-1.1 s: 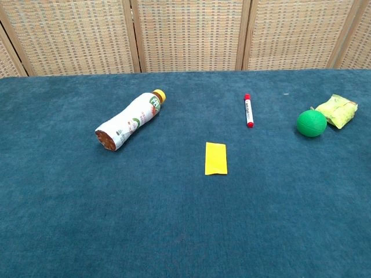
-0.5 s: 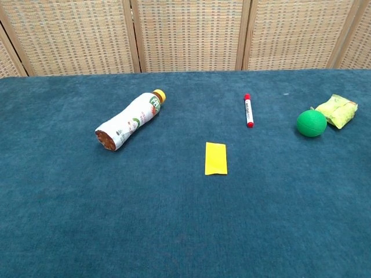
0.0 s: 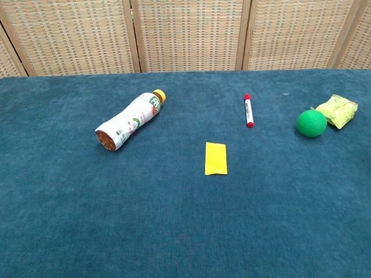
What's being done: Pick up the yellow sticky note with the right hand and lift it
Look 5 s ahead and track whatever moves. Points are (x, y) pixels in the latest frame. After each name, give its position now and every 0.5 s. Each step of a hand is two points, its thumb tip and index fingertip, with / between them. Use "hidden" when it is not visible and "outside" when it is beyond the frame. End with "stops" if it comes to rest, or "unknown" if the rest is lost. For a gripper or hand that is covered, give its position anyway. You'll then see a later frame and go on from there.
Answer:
right robot hand: outside (335, 140)/(317, 65) (254, 155)/(240, 86) (223, 171)/(210, 108) (216, 180)/(204, 119) (210, 177)/(201, 120) (208, 147)/(195, 111) (212, 165)/(198, 112) (211, 175)/(197, 118) (210, 171)/(198, 120) (211, 167)/(202, 133)

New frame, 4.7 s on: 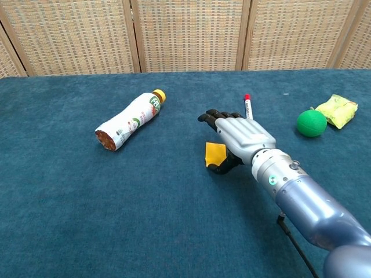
yellow sticky note: (216, 155) (216, 155) (217, 154) (216, 153) (216, 152) (216, 151) (216, 148) (215, 141) (211, 129) (211, 110) (267, 91)
right robot hand: (209, 166)/(199, 119) (212, 167)/(204, 142) (214, 166)/(210, 152) (215, 162)/(213, 155) (214, 160)/(212, 154) (213, 156)/(212, 150) (213, 151)/(211, 144) (212, 140)/(210, 135) (208, 126)/(206, 121) (210, 106)/(208, 101) (271, 83)/(269, 77)

